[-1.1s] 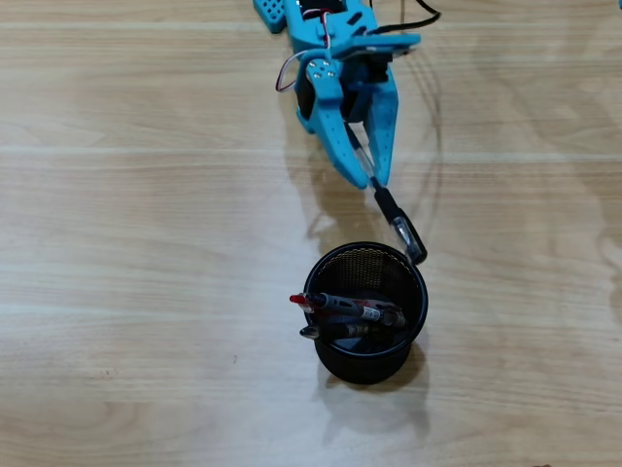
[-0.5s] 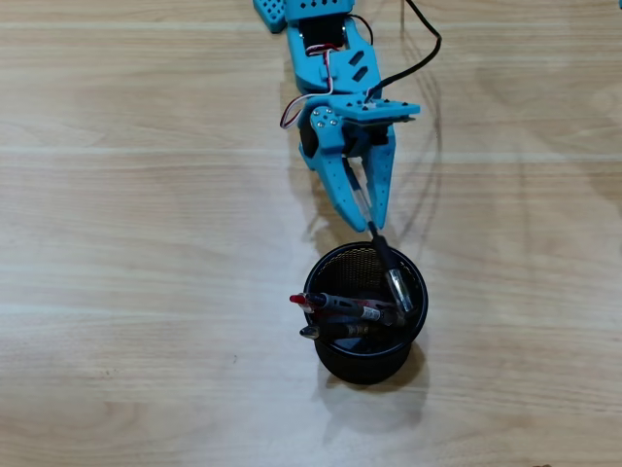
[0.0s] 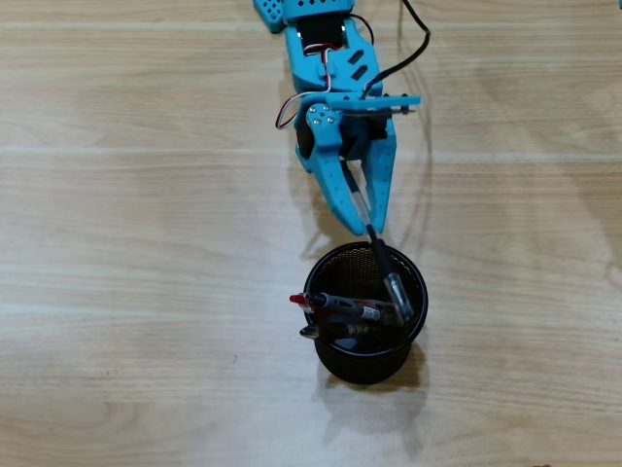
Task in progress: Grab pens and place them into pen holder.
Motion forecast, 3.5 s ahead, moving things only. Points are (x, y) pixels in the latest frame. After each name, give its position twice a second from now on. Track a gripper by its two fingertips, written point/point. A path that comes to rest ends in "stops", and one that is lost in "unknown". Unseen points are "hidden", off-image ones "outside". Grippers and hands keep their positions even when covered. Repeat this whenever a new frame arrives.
clear pen with black grip: (375, 241) (362, 261) (363, 260) (373, 266) (379, 270) stops
blue robot gripper: (359, 233)/(378, 233) (347, 247)/(363, 246) (321, 251)/(361, 245) (319, 187)/(344, 184) (314, 123)/(322, 124) (309, 118)/(313, 117) (299, 114)/(301, 112) (300, 114)/(302, 112)

